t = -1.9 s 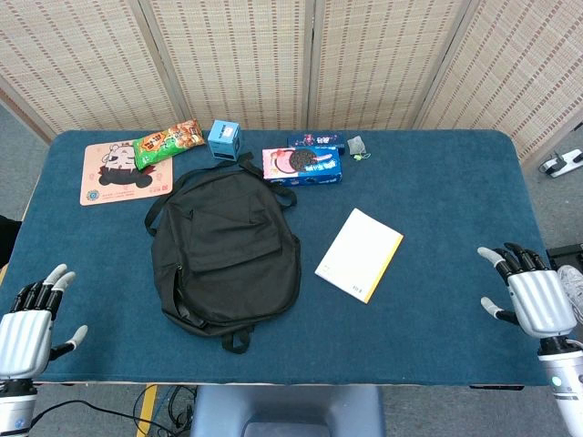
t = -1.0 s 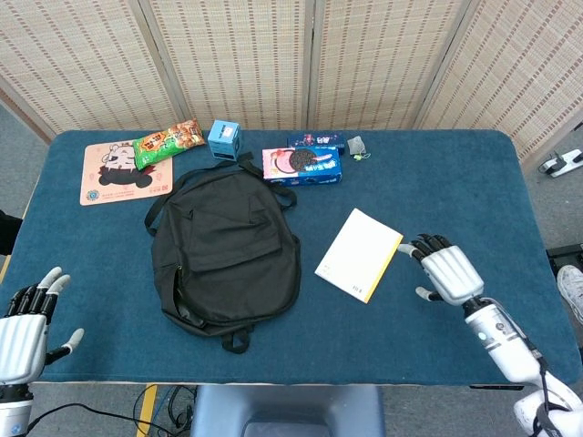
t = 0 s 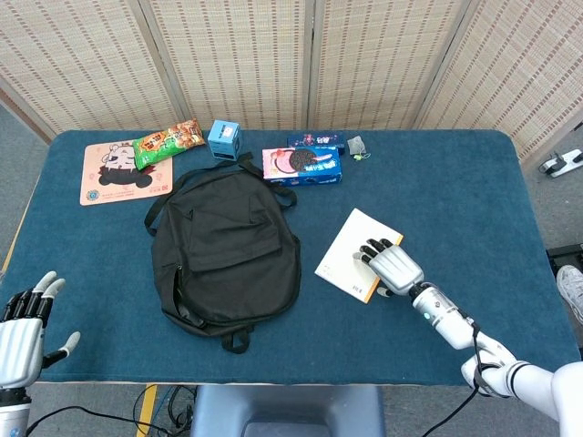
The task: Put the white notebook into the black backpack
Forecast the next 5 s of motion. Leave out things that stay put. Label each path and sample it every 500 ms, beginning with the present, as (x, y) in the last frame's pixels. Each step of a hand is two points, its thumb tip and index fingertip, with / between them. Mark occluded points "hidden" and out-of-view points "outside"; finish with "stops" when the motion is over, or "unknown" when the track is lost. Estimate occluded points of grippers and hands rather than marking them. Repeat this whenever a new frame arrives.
white notebook: (359, 256) (359, 256) (357, 253) (354, 247) (348, 229) (348, 216) (347, 214) (346, 211) (367, 205) (393, 203) (403, 209)
left robot hand: (77, 334)/(63, 281) (77, 334)/(62, 281) (76, 334)/(62, 282) (74, 335)/(60, 282) (73, 334)/(58, 281) (73, 333)/(57, 280) (72, 332)/(56, 280) (80, 321)/(69, 268) (122, 307)/(126, 255) (175, 302)/(196, 256) (201, 313)/(230, 273)
right robot hand: (378, 290)/(355, 256) (376, 288)/(353, 254) (373, 285)/(349, 252) (368, 277)/(348, 250) (357, 257)/(345, 243) (356, 239)/(348, 225) (357, 239)/(352, 224) (367, 225)/(363, 208) (396, 210)/(394, 194) (425, 202)/(425, 190) (435, 206)/(435, 195)

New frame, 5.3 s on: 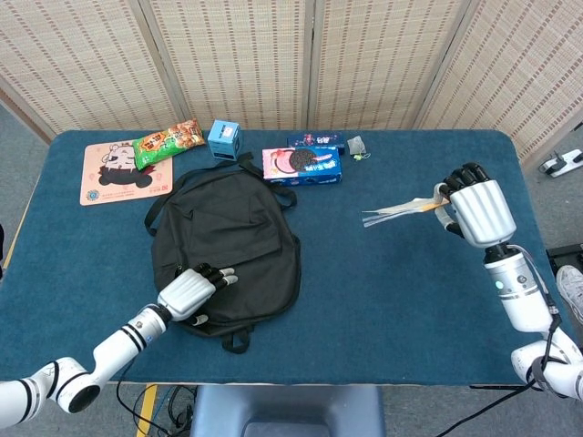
white notebook: (405, 210) (410, 211) (413, 208) (407, 207) (353, 232) (280, 273) (236, 290) (200, 301) (214, 306) (221, 287) (224, 273)
left robot hand: (206, 318)/(236, 279) (215, 312)/(239, 277) (222, 296)/(234, 275) (220, 275)/(226, 263) (214, 243)/(215, 229) (212, 221)/(210, 207) (208, 213)/(205, 200) (204, 208)/(200, 195) (197, 210)/(192, 197) (193, 211)/(189, 198) (191, 211)/(186, 198)
right robot hand: (436, 208)/(437, 197) (441, 210)/(442, 199) (445, 209)/(446, 197) (439, 210)/(440, 197) (390, 233)/(391, 220) (318, 265)/(314, 252) (271, 277)/(263, 265) (230, 285)/(220, 273) (242, 299)/(232, 289) (250, 289)/(240, 278) (253, 276)/(240, 264)

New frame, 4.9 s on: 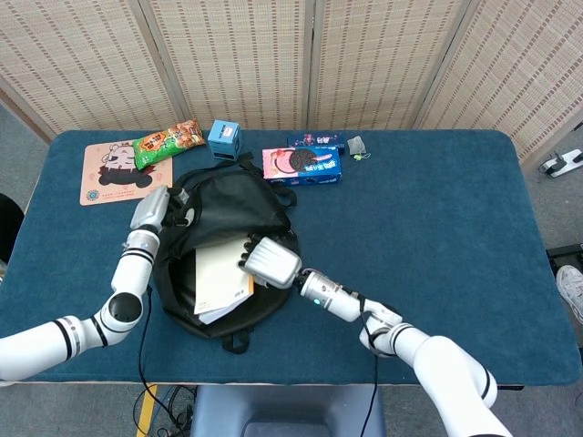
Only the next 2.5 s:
left robot hand: (191, 210)/(186, 198) (190, 212)/(185, 198) (189, 215)/(183, 201) (183, 225)/(183, 212) (166, 240)/(173, 226) (142, 255)/(147, 230)
right robot hand: (253, 278)/(241, 267) (251, 271)/(239, 259) (249, 268)/(234, 253) (276, 269)/(249, 244) (344, 271)/(312, 239) (407, 271)/(389, 244)

